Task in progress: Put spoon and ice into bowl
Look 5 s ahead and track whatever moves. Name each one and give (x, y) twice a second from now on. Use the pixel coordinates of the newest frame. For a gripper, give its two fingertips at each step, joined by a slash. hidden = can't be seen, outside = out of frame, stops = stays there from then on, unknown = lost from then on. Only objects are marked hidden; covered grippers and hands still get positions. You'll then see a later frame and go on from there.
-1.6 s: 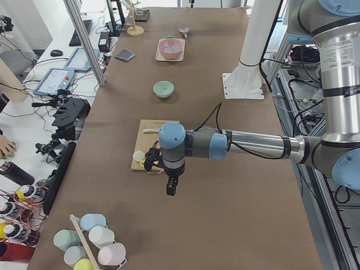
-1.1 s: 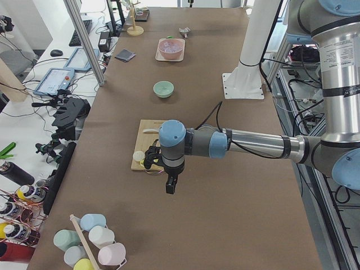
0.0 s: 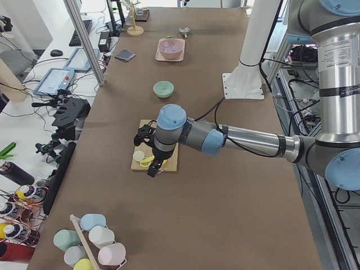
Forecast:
white spoon: hidden hidden (156, 130) (156, 130) (156, 130) (156, 130) (156, 130) (155, 122) (154, 110) (154, 100) (158, 96)
robot's left gripper: (153, 175)/(163, 158) (142, 167)/(154, 152) (142, 148)/(152, 134) (148, 142)/(154, 128) (148, 137)/(151, 124) (151, 137)/(152, 126) (150, 136)/(151, 128) (150, 132)/(151, 130) (149, 120)/(150, 118) (150, 99)/(150, 97) (158, 91)/(157, 88)
robot's right gripper: (184, 4)/outside (176, 2)/outside (171, 11)/(167, 7) (170, 22)/(168, 17) (168, 31)/(167, 25) (167, 34)/(167, 27) (167, 35)/(168, 28) (167, 35)/(167, 28) (167, 35)/(167, 28) (165, 40)/(165, 34) (164, 42)/(163, 36)

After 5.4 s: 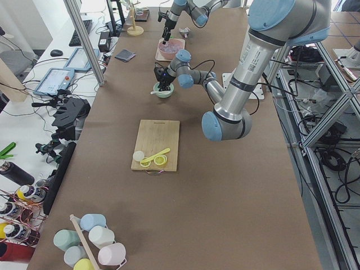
clear ice cube: (168, 46) hidden hidden hidden hidden hidden hidden hidden (163, 52) (164, 63) (164, 74)
robot's left gripper: (160, 91)/(159, 88) (162, 91)/(160, 80) (156, 99)/(158, 88) (153, 103)/(157, 92) (153, 103)/(157, 92) (153, 103)/(157, 92) (153, 104)/(157, 93) (152, 104)/(156, 92) (139, 115)/(147, 104) (126, 160)/(138, 145) (127, 187)/(139, 169)
robot's right gripper: (163, 43)/(163, 37) (163, 44)/(163, 37) (165, 43)/(165, 36) (166, 43)/(166, 37) (165, 44)/(166, 40) (166, 45)/(167, 41) (166, 45)/(166, 43) (164, 45)/(164, 43) (162, 51)/(162, 49) (164, 63)/(164, 61) (164, 74)/(164, 71)

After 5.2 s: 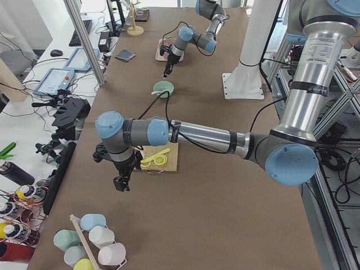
clear ice cube: (164, 77) (167, 81) (169, 84) (168, 87) (166, 89) stops
robot's left gripper: (128, 189)/(139, 171) (129, 190)/(139, 172) (129, 190)/(139, 172) (133, 195)/(143, 176) (148, 198)/(154, 178) (165, 191)/(168, 170) stops
robot's right gripper: (164, 77)/(164, 74) (167, 83)/(168, 81) (168, 85)/(168, 81) (164, 81)/(165, 73) (155, 62)/(156, 56) (159, 37)/(159, 30) (165, 19)/(163, 12) (177, 5)/outside (188, 1)/outside (191, 1)/outside (191, 2)/outside

